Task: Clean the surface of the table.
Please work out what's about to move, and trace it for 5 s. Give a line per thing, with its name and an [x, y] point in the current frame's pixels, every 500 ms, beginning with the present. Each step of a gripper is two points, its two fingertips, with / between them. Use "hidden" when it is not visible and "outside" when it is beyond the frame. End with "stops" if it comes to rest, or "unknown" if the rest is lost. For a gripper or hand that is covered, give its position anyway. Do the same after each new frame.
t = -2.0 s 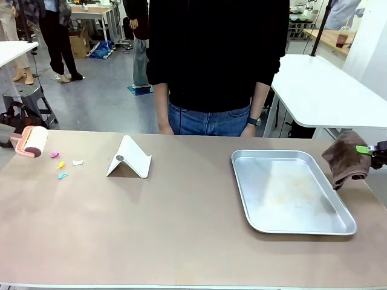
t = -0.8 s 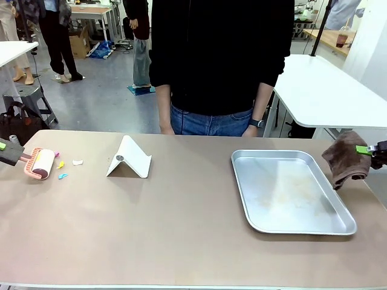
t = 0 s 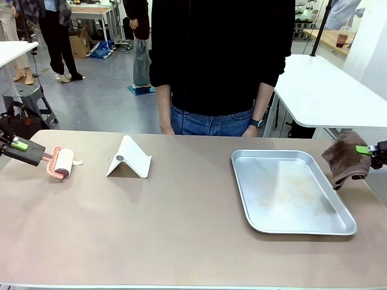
pink lint roller with black handle: [41, 158] [56, 156] [57, 155] [42, 148] [19, 148] [6, 145] [12, 143] [19, 141] [22, 141] [25, 142] [31, 143]
yellow paper scrap: hidden [79, 152] [84, 149] [69, 142] [55, 141] hidden hidden hidden hidden hidden [52, 142]
white paper scrap: [77, 163] hidden hidden hidden [46, 154] [26, 150] hidden hidden hidden hidden hidden
robot's left gripper: [25, 150]/[22, 154] [41, 149]/[38, 153] [42, 146]/[39, 150] [25, 136]/[23, 141] outside outside outside outside [6, 133]/[3, 138] [5, 134]/[1, 139] [15, 134]/[11, 139]

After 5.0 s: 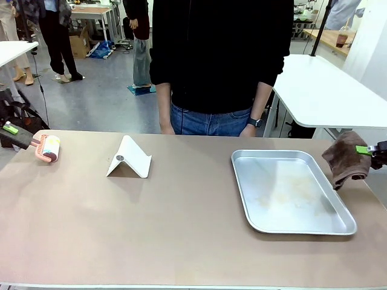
pink lint roller with black handle: [31, 143] [48, 140] [50, 131] [18, 136] [4, 136] [2, 134] [1, 133] [1, 133] [1, 133] [1, 127] [8, 112]
brown towel: [347, 159] [347, 159] [347, 159] [347, 159] [347, 159] [347, 159] [347, 159] [347, 159] [347, 159] [341, 158] [309, 153]
pink paper scrap: hidden hidden [67, 135] [22, 137] hidden hidden hidden hidden hidden hidden hidden
yellow paper scrap: [52, 142] hidden hidden [25, 138] hidden hidden hidden hidden hidden hidden [21, 116]
blue paper scrap: [48, 151] hidden hidden [17, 155] hidden hidden hidden hidden hidden hidden hidden
white paper scrap: hidden [73, 142] [78, 132] hidden hidden hidden hidden hidden hidden hidden hidden
robot's left gripper: [15, 134]/[11, 139] [35, 131]/[31, 135] [37, 122]/[33, 126] outside outside outside outside outside outside outside outside
robot's right gripper: [354, 153]/[355, 151] [354, 153]/[355, 151] [354, 153]/[355, 151] [354, 153]/[355, 151] [354, 153]/[355, 151] [354, 153]/[355, 151] [354, 153]/[355, 151] [354, 153]/[355, 151] [354, 153]/[355, 151] [349, 152]/[351, 150] [314, 148]/[315, 147]

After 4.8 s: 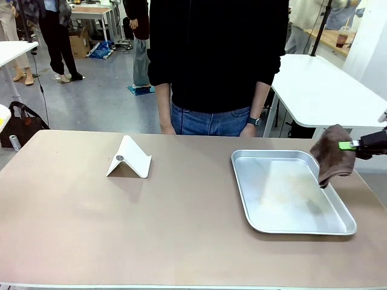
pink lint roller with black handle: [1, 118] [18, 105] [49, 113] [73, 121] [94, 130] [116, 140] [125, 146] [127, 150] [129, 147] [131, 150] [132, 151]
brown towel: [333, 155] [273, 150] [245, 146] [226, 144] [215, 151] [198, 167] [197, 173] [201, 172] [202, 171] [207, 173] [212, 179]
pink paper scrap: hidden [28, 103] [69, 113] [98, 123] [117, 134] [137, 146] [144, 153] [145, 158] [145, 156] [147, 158] [148, 159]
yellow paper scrap: [1, 122] [51, 106] [88, 114] [114, 123] [132, 134] hidden hidden hidden hidden hidden hidden
blue paper scrap: hidden [38, 130] [76, 138] [104, 146] [111, 152] hidden hidden hidden hidden hidden hidden
robot's left gripper: outside outside [41, 101]/[40, 108] [47, 107]/[46, 114] [78, 119]/[76, 125] [104, 131]/[101, 136] [115, 137]/[111, 141] [118, 139]/[114, 143] [122, 133]/[117, 136] [125, 138]/[120, 141] [125, 139]/[120, 142]
robot's right gripper: [335, 149]/[336, 147] [273, 143]/[273, 142] [231, 133]/[231, 132] [229, 136]/[229, 134] [217, 144]/[217, 142] [195, 161]/[195, 160] [195, 168]/[194, 167] [200, 165]/[199, 163] [200, 164]/[199, 163] [206, 163]/[205, 162] [212, 172]/[211, 170]

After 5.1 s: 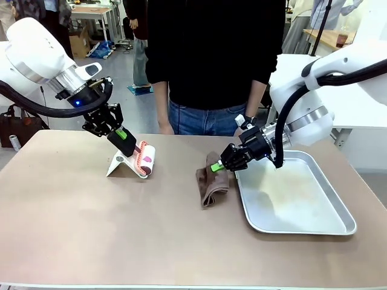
robot's left gripper: [125, 139]/[120, 142] [125, 139]/[120, 142] [130, 133]/[111, 143] [127, 131]/[110, 140] [115, 112]/[95, 126] [91, 98]/[73, 116] [50, 97]/[43, 123] outside outside stops
robot's right gripper: [213, 172]/[212, 170] [211, 174]/[210, 173] [218, 177]/[207, 168] [219, 178]/[207, 169] [223, 168]/[210, 160] [236, 152]/[219, 148] [256, 153]/[241, 142] [295, 156]/[297, 134] [334, 147]/[354, 119] stops

